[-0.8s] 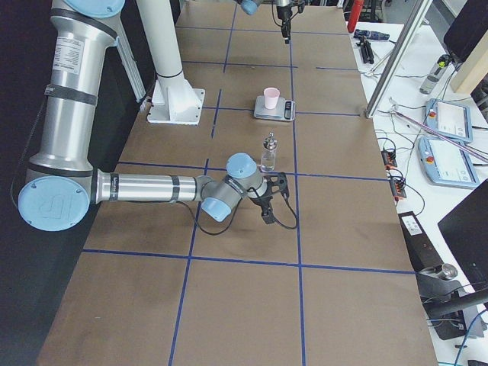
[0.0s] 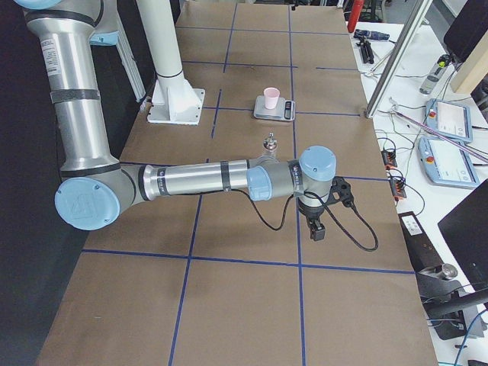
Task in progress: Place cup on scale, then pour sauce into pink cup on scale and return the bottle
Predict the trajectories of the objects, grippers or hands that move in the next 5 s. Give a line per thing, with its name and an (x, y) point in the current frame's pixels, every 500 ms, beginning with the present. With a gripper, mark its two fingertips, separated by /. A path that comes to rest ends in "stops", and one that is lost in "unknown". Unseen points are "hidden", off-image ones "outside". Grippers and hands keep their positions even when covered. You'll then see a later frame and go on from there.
robot's left gripper: (296, 8)/(293, 12) (288, 3)/(285, 7) (286, 1)/(281, 6) outside outside stops
robot's right gripper: (304, 212)/(314, 236) (307, 208)/(316, 234) (300, 207)/(308, 234) (291, 225)/(297, 252) (286, 227)/(289, 255) (282, 227)/(284, 254) stops

